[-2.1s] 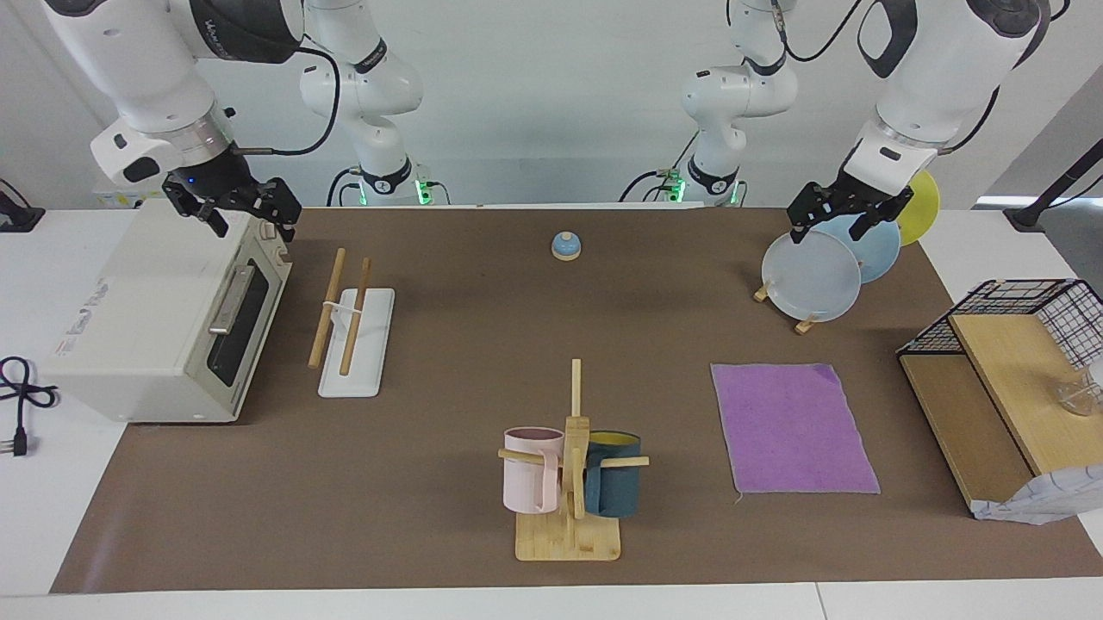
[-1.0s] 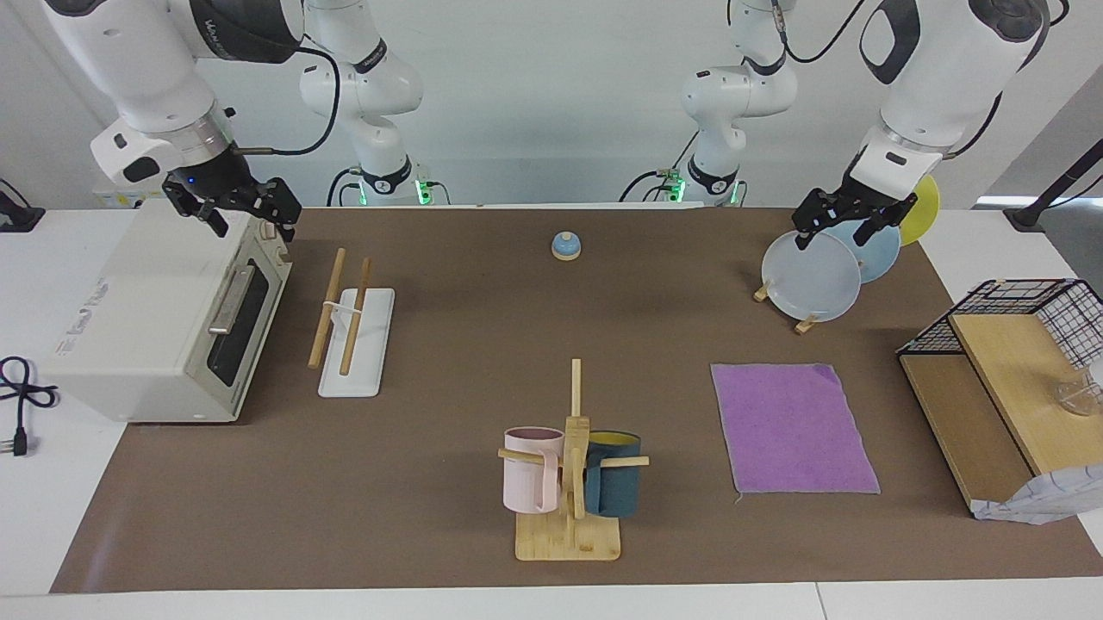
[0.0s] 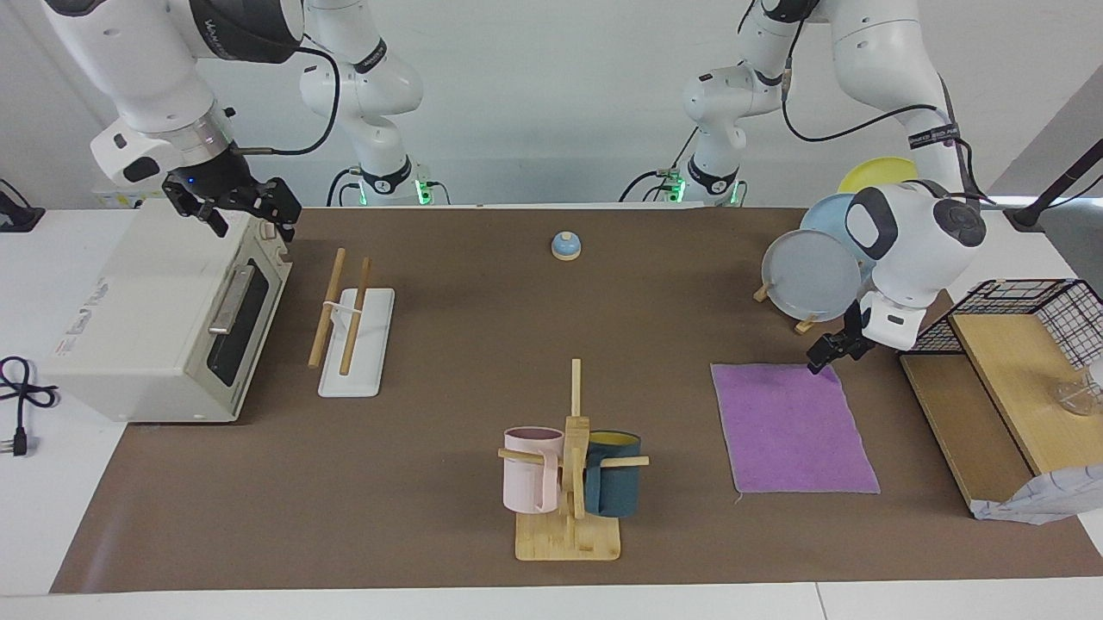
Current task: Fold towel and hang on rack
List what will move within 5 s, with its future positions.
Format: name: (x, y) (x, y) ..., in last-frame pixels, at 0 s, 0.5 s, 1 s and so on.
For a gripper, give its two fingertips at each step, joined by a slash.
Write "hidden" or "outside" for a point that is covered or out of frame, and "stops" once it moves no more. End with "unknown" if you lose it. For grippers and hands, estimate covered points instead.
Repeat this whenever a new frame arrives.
purple and grey towel: (793, 427) (793, 427) (793, 427) (793, 427) (793, 427) (793, 427) (793, 425) (768, 421) (749, 418) stops
robot's left gripper: (816, 372)/(853, 358) (814, 380)/(846, 366) (821, 381)/(845, 369) (827, 383)/(843, 374) (828, 384)/(838, 379) (833, 382)/(834, 381) (839, 374)/(840, 374) (724, 360)/(725, 360) (725, 362)/(726, 363) (715, 360)/(716, 361) (692, 356)/(725, 357)

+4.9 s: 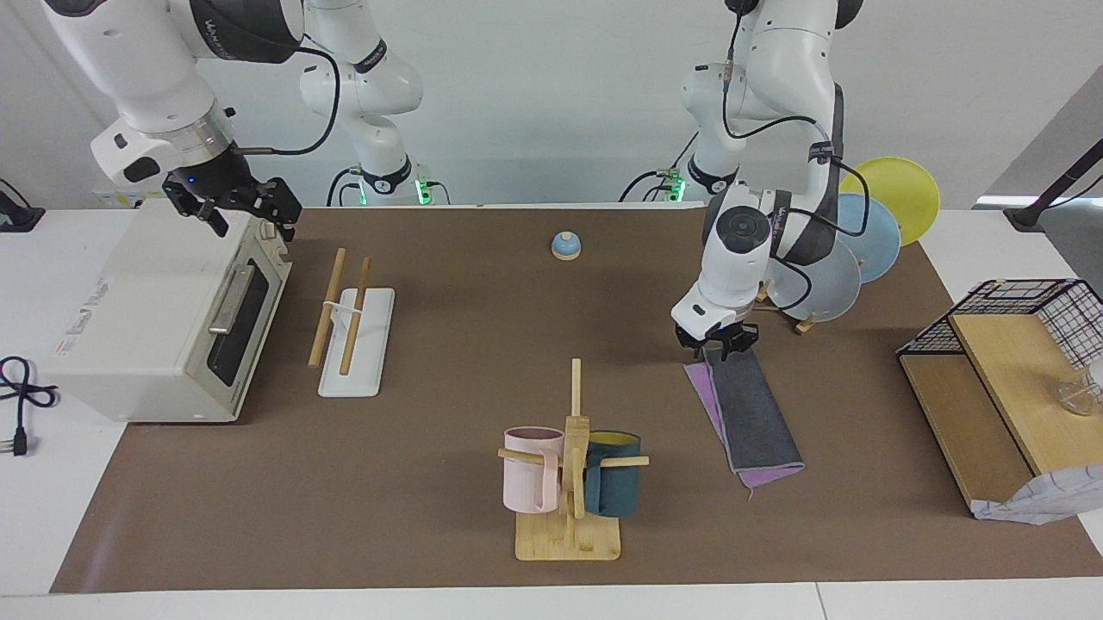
purple and grey towel: (748, 415) (748, 415) (748, 415) (748, 415) (748, 415) (748, 414) (748, 411) (752, 379) (713, 330) (658, 296) (620, 284)
robot's left gripper: (699, 358)/(721, 360) (710, 356)/(756, 359) (737, 365)/(778, 369) (734, 377)/(768, 379) (737, 379)/(762, 381) (751, 381)/(755, 381) (754, 379)/(755, 379) (761, 345)/(762, 345) (724, 319)/(724, 318) (671, 278)/(671, 277) (634, 262)/(634, 261)
robot's right gripper: (226, 232)/(288, 236) (226, 232)/(288, 236) (226, 231)/(288, 236) (224, 230)/(285, 235) (236, 232)/(297, 235) (276, 235)/(333, 231) (314, 245)/(362, 246) (375, 237)/(411, 248) (467, 223)/(483, 246) (541, 208)/(549, 239) (576, 222)/(580, 258)

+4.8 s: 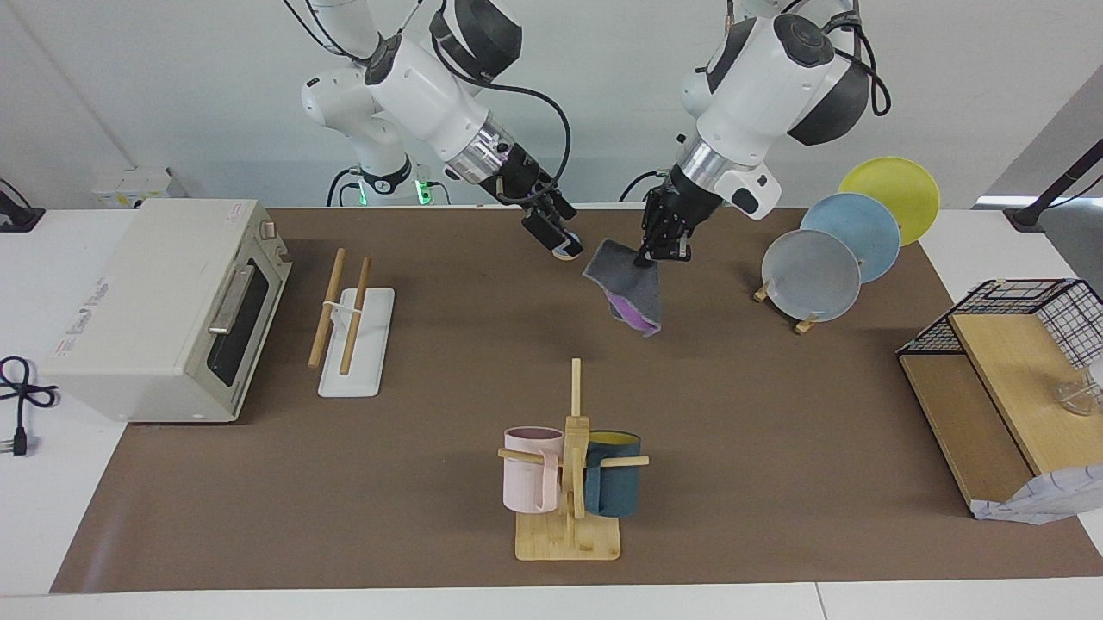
purple and grey towel: (627, 284) (610, 283) (604, 280) (601, 278) (596, 283) (587, 278) (526, 278) (426, 296) (364, 306) (344, 304) (329, 303)
robot's left gripper: (642, 265)/(642, 264) (623, 258)/(622, 258) (611, 254)/(611, 253) (611, 254)/(611, 253) (611, 255)/(609, 252) (636, 278)/(624, 238) (718, 304)/(715, 264) (770, 308)/(787, 280) (792, 298)/(833, 284) (788, 269)/(840, 264) (789, 242)/(843, 239)
robot's right gripper: (571, 218)/(577, 251) (585, 226)/(589, 261) (591, 239)/(597, 271) (592, 261)/(594, 268) (592, 263)/(592, 264) (592, 256)/(593, 257) (513, 252)/(514, 252) (422, 273)/(423, 273) (351, 285)/(352, 285) (308, 287)/(309, 287) (289, 287)/(290, 287)

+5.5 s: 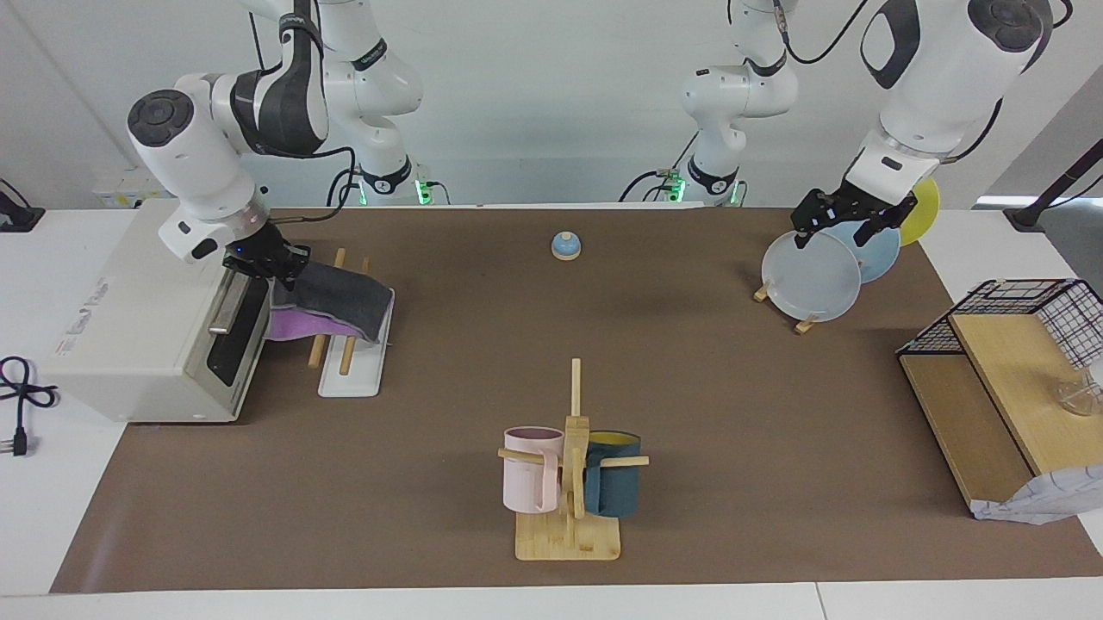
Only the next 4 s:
purple and grey towel: (329, 303) (341, 307) (352, 310) stops
robot's right gripper: (288, 286)/(289, 286) (270, 286)/(300, 284) (243, 273)/(301, 269) (240, 230)/(303, 229) (239, 240)/(302, 240) stops

